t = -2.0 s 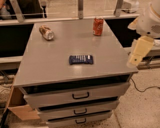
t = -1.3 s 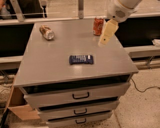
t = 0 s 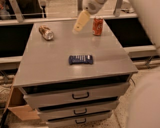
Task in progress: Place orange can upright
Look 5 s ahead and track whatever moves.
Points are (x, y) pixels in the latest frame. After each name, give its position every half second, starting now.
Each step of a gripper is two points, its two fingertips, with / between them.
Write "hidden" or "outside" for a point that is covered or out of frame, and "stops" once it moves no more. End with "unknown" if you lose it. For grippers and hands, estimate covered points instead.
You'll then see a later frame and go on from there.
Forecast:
orange can: (46, 33) (46, 33) (46, 33) (46, 33) (46, 33) (46, 33) (46, 33) (46, 33) (45, 33) (49, 28) (54, 23)
robot gripper: (75, 33)/(84, 11) (58, 28)/(72, 11) (41, 24)/(59, 11) (35, 28)/(56, 15) (32, 31)/(57, 18) (32, 33)/(56, 22) (33, 37)/(55, 26) (35, 39)/(54, 29) (41, 39)/(51, 32) (46, 34)/(54, 28) (50, 29)/(58, 24)

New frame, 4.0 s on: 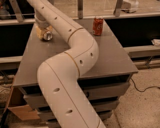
orange can: (45, 33) (49, 28) (54, 23) (55, 25) (56, 28) (57, 29) (67, 29) (80, 29) (86, 32) (89, 37) (92, 41)
robot gripper: (41, 39)/(51, 32) (46, 34)/(54, 28) (50, 29)/(58, 24) (51, 31)/(57, 25) (51, 33)/(56, 26) (51, 34)/(55, 27) (61, 34)/(65, 27) (74, 34)/(78, 27) (80, 37)/(84, 30) (84, 41)/(88, 34) (88, 46)/(91, 38)

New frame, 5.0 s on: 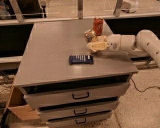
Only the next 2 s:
orange can: (92, 41) (95, 43) (99, 44) stops
robot gripper: (88, 46)/(91, 38) (91, 48)/(94, 40) (94, 49)/(98, 41) (99, 52)/(104, 38) (109, 51)/(113, 33)

